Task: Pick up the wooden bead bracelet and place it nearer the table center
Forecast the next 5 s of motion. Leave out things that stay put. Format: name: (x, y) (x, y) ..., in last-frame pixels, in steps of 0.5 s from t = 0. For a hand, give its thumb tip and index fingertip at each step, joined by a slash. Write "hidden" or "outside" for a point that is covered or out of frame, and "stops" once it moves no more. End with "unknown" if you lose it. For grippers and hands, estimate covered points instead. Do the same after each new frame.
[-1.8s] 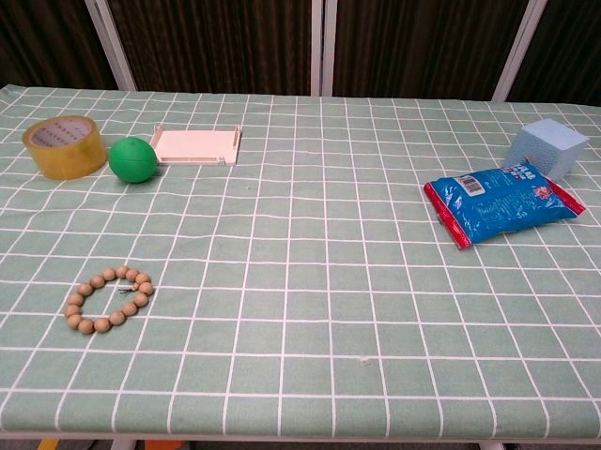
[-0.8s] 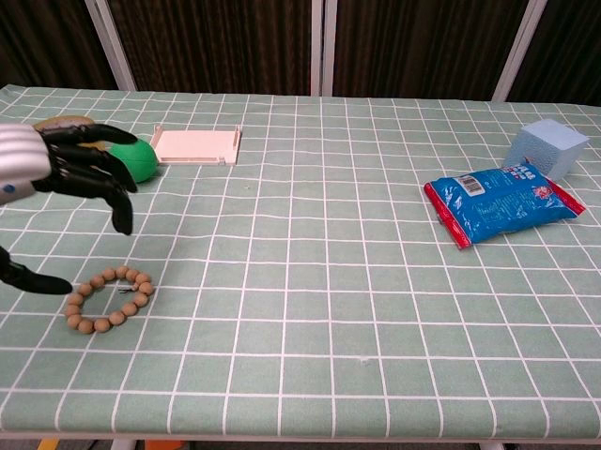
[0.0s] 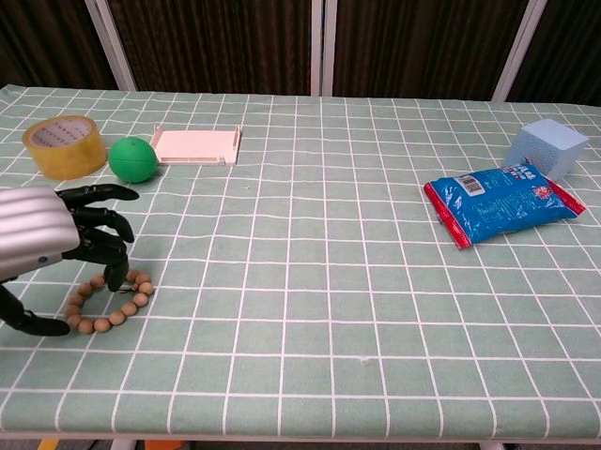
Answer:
wooden bead bracelet: (109, 299) (109, 299) (118, 292) (122, 271) (120, 243) (107, 158) (94, 110) (75, 120) (91, 108) (95, 119) (102, 127)
left robot hand: (69, 329)/(113, 290) (84, 336)/(122, 298) (98, 326)/(113, 309) (99, 295)/(109, 284) (99, 233)/(100, 226) (71, 134)/(85, 140) (58, 71)/(79, 87) (65, 71)/(83, 93) (60, 66)/(81, 87) (60, 70)/(109, 87) (44, 42)/(118, 94)

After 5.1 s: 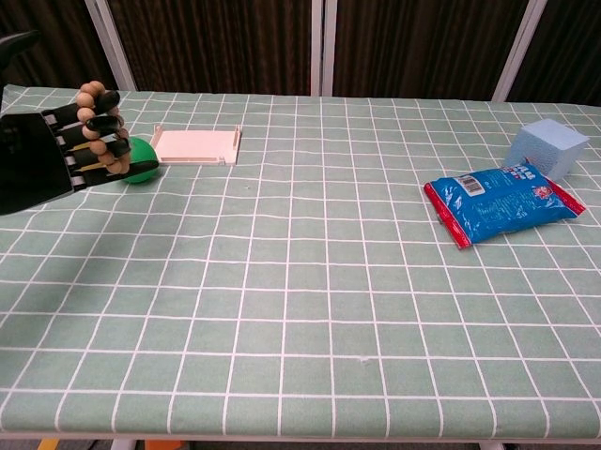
wooden bead bracelet: (104, 127) (121, 139) (128, 150) (130, 152) (133, 151) (134, 153) (136, 154) (137, 154) (140, 150) (147, 148) (146, 137)
left robot hand: (39, 35)/(118, 96) (103, 86)/(115, 117) (112, 101)/(120, 131) (112, 111)/(123, 132) (107, 110)/(125, 133) (109, 110)/(128, 134) (120, 117)/(130, 137) (123, 118)/(132, 136) (121, 120)/(141, 133) (116, 139)/(169, 127) (110, 136)/(181, 117)

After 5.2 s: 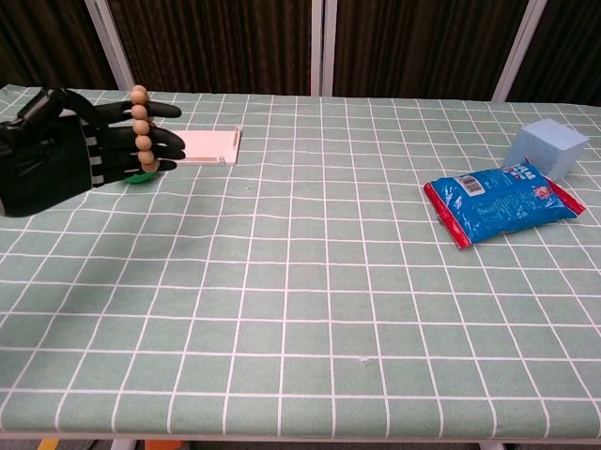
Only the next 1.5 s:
wooden bead bracelet: (144, 129) (171, 176) (221, 242) (226, 243)
left robot hand: (107, 128)/(181, 112) (127, 167)/(177, 204) (124, 181)/(156, 172) outside

